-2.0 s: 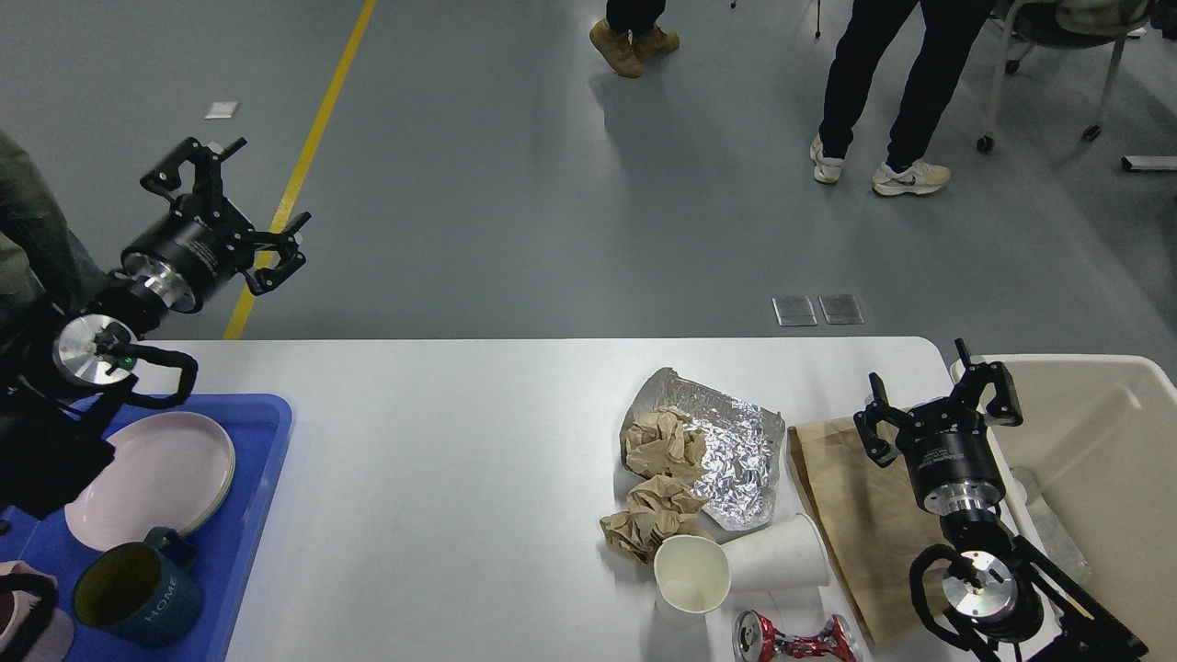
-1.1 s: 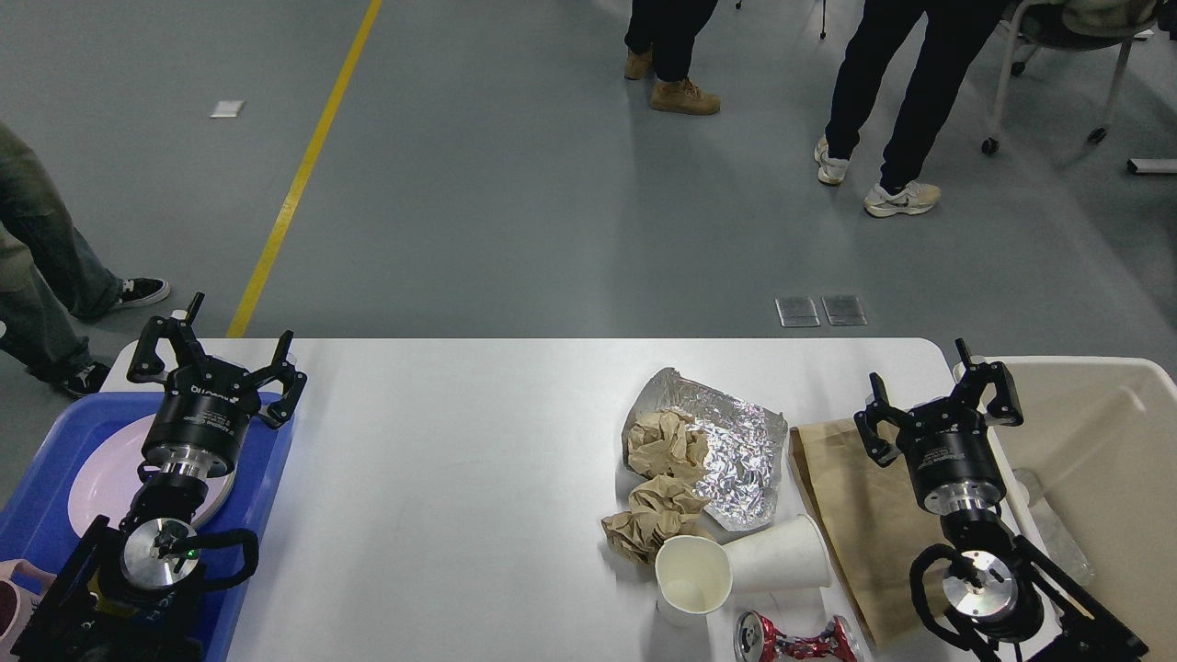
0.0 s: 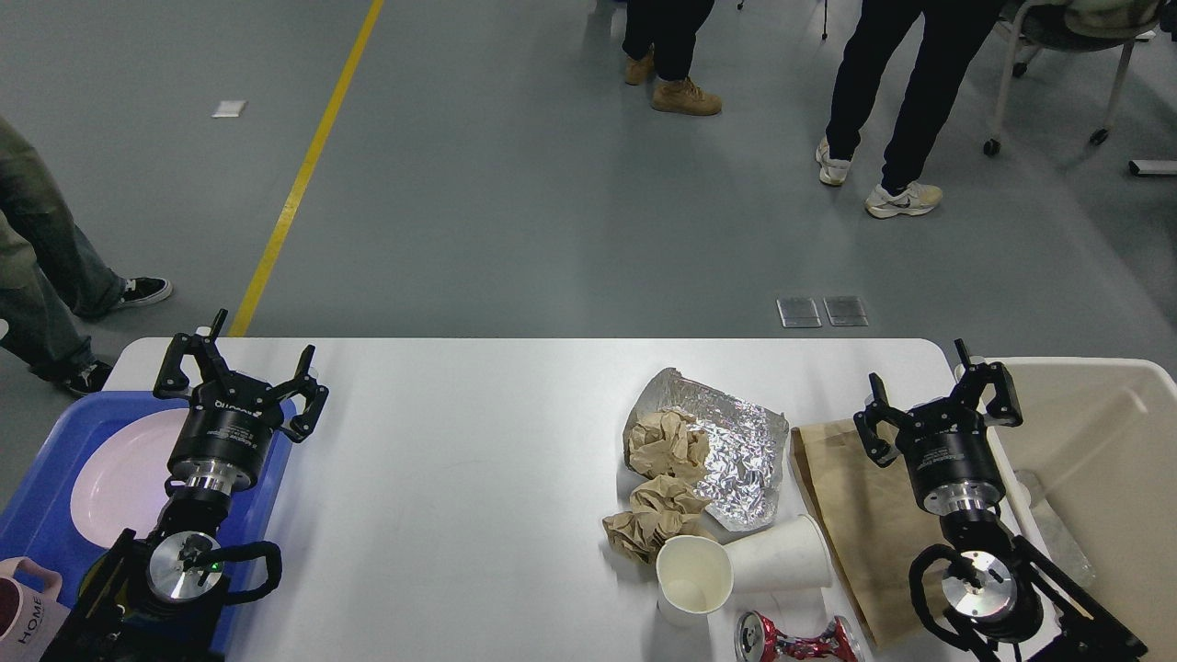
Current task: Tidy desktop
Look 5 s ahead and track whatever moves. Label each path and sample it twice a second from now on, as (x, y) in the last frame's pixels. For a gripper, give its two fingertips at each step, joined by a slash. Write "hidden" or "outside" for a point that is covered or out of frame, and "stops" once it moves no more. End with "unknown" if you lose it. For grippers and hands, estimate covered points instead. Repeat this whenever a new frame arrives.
robot's left gripper: (236, 312)/(312, 347) (210, 315)/(290, 343) stops
robot's right gripper: (958, 329)/(880, 361) (958, 329)/(880, 361) (958, 329)/(880, 361) (958, 329)/(880, 361) (958, 329)/(880, 361) (961, 328)/(883, 359) (1009, 318)/(925, 347) (1003, 333)/(922, 362) (983, 272)/(915, 321) (959, 210)/(935, 281) (839, 278)/(885, 332)

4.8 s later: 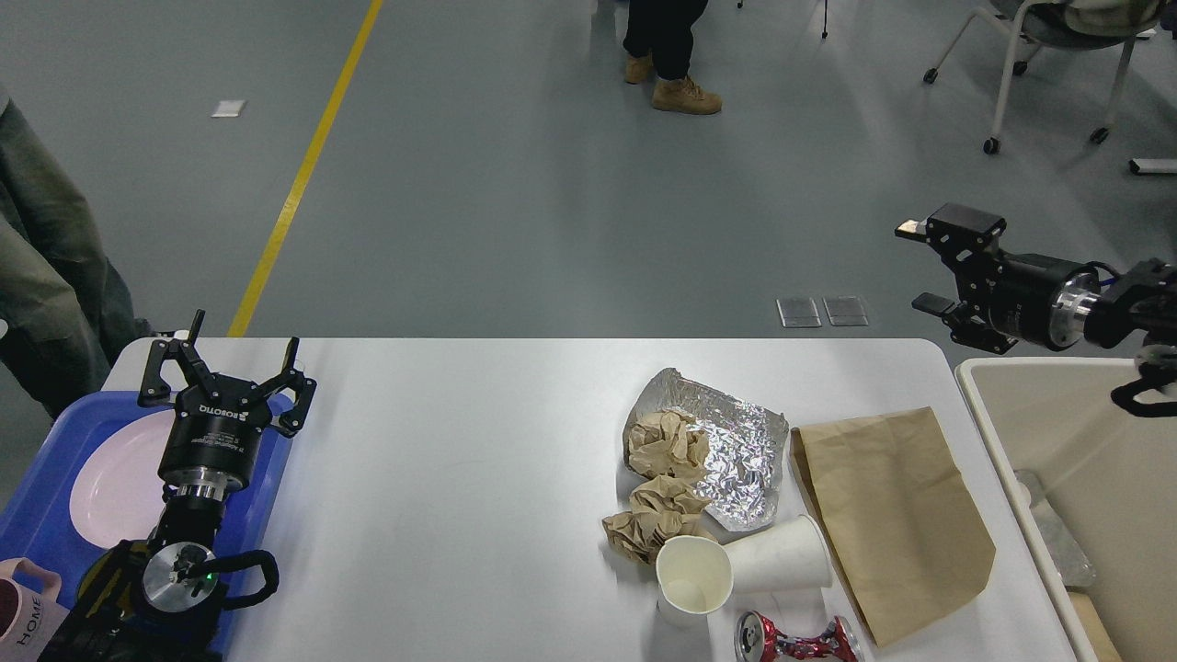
flat brown paper bag: (890, 520) (890, 520) (890, 520) (890, 520) (890, 520) (890, 520) (890, 520) (896, 524) (917, 517) (938, 460) (958, 403)
robot's right gripper: (886, 230)/(905, 295) (826, 339)/(909, 368) (888, 416)/(1001, 421) (903, 424)/(1000, 428) (935, 471)/(1012, 474) (924, 510)/(998, 515) (902, 517)/(973, 520) (926, 529)/(926, 529) (947, 532)/(947, 532) (994, 489)/(994, 489) (1009, 412)/(1009, 412)

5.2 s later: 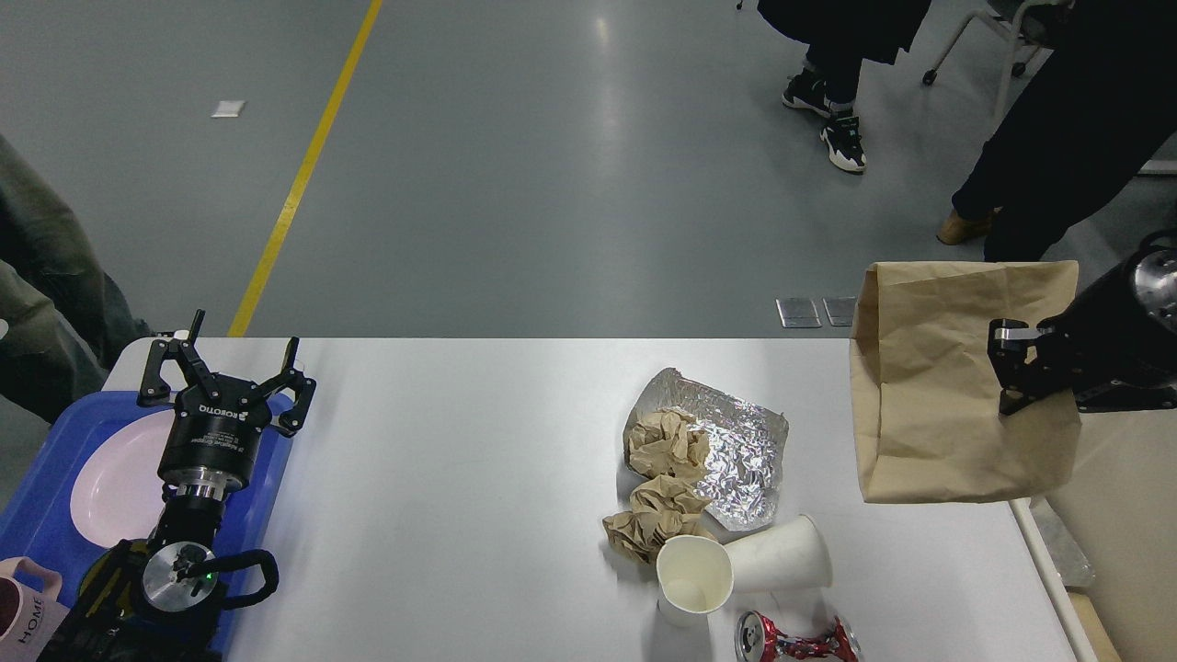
flat brown paper bag: (965, 381) (1081, 384) (1159, 450) (1138, 519) (1132, 546) (1121, 553) (1082, 577) stops
robot's right gripper: (1000, 409)/(1000, 409) (1126, 413)/(1126, 413) outside (1170, 551)/(1170, 551) (1139, 574)/(1139, 574) (1117, 538)/outside (1108, 521)/outside (1050, 399)/(1142, 432) (902, 359)/(1014, 367) (834, 422)/(947, 416) (792, 436)/(897, 429)

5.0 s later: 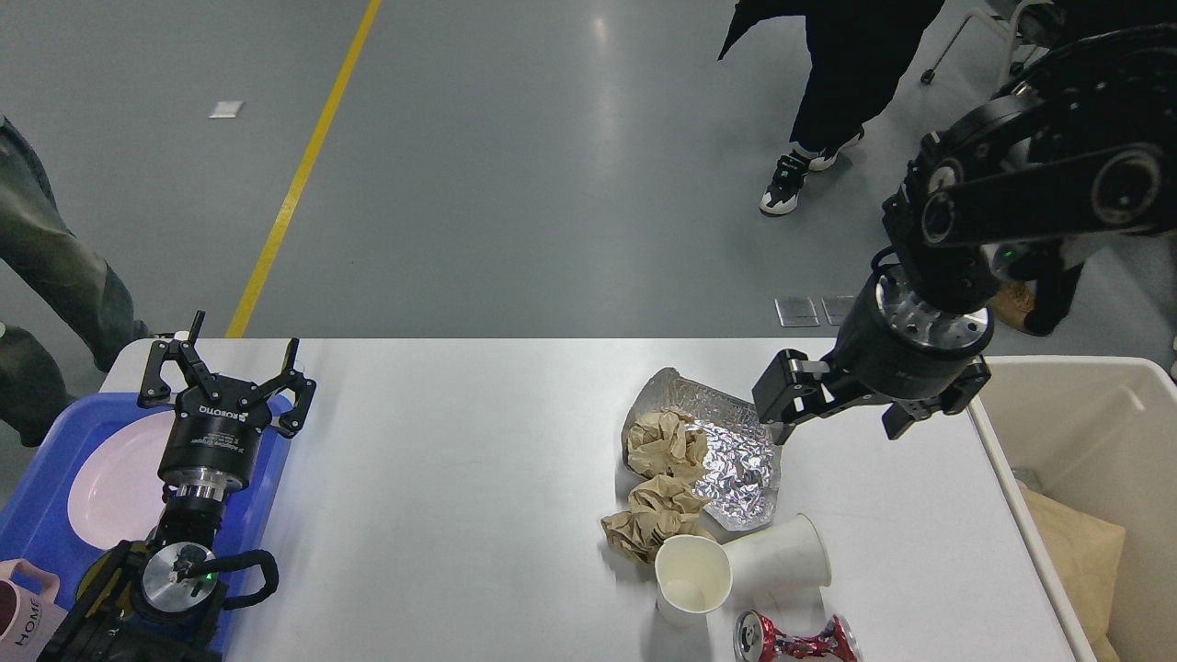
crumpled brown paper: (655, 520) (655, 520) (660, 521) (663, 524) (658, 526) (657, 517) (677, 495) (767, 449) (904, 430) (1062, 455) (1119, 522)
robot's right gripper: (783, 440)/(886, 432) (645, 476)/(726, 465) (632, 510)/(707, 505) (616, 531)/(689, 532) (647, 539)/(663, 539) (651, 543)/(651, 543) (669, 496)/(669, 496) (796, 449)/(796, 449) (866, 420)/(866, 420) (1068, 454)/(1068, 454) (1132, 522)/(1132, 522)

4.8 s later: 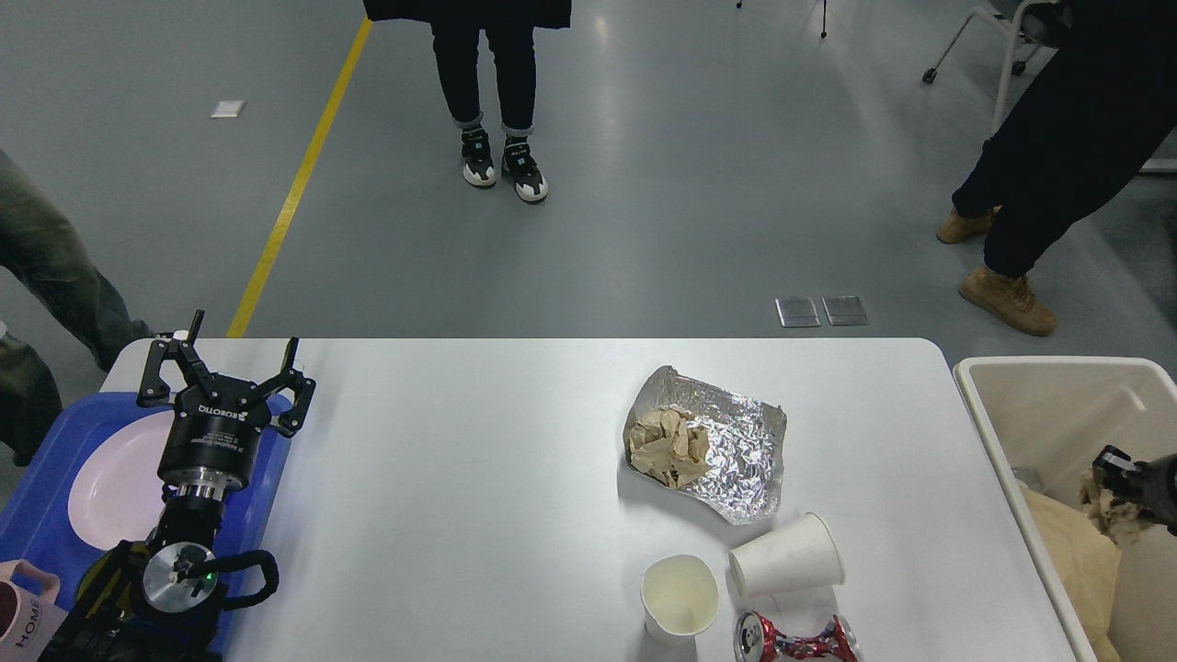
crumpled brown paper: (1118, 506) (1122, 550) (1144, 542) hidden hidden hidden hidden hidden hidden hidden hidden
robot's right gripper: (1115, 500)/(1115, 500) (1117, 560)/(1117, 560) (1114, 520)/outside (1097, 534)/(1174, 586) (1036, 417)/(1114, 459) (851, 347)/(943, 360) (779, 403)/(886, 391) (744, 422)/(845, 411) (645, 407)/(724, 419) (654, 420)/(721, 446) (659, 430)/(722, 460)

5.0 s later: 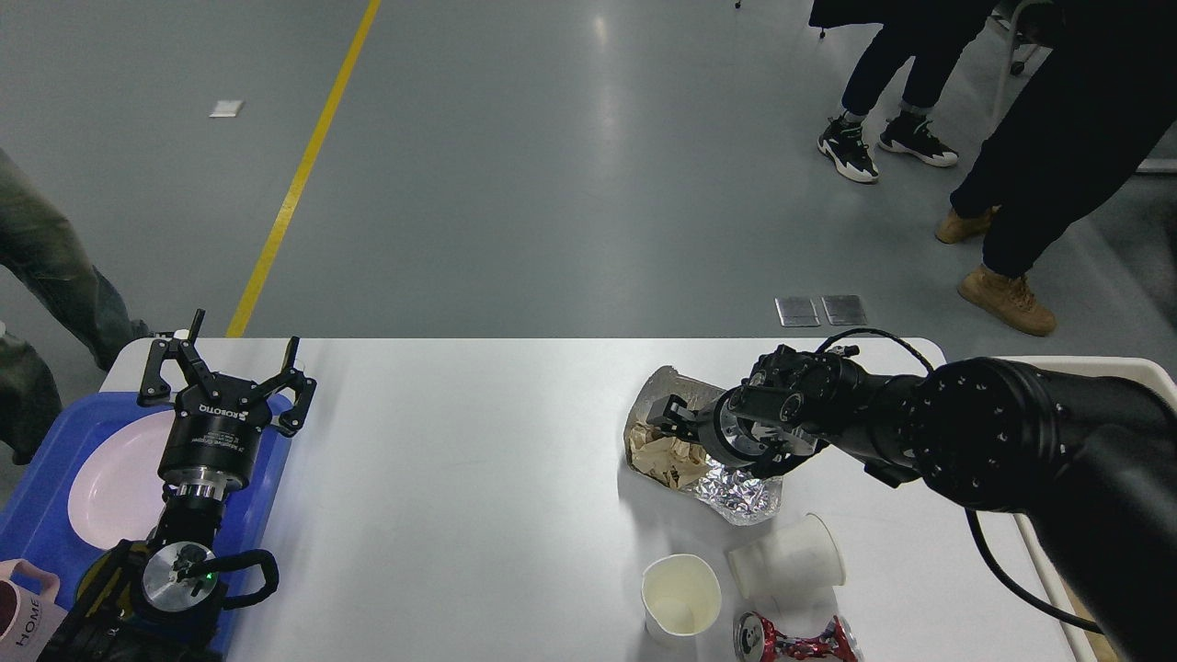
crumpled brown paper: (668, 452) (664, 451) (666, 449) (675, 447) (721, 411) (804, 420) (945, 420) (1098, 469) (1122, 533) (1104, 557) (1115, 565)
robot's right gripper: (660, 431)/(722, 461) (659, 439)/(713, 471) (674, 458)/(674, 458) (689, 462)/(689, 462) (745, 409)/(745, 409) (827, 430)/(827, 430) (971, 406)/(971, 406) (1141, 495)/(1141, 495) (1147, 567)/(1147, 567) (1120, 574)/(1149, 595) (1115, 543)/outside

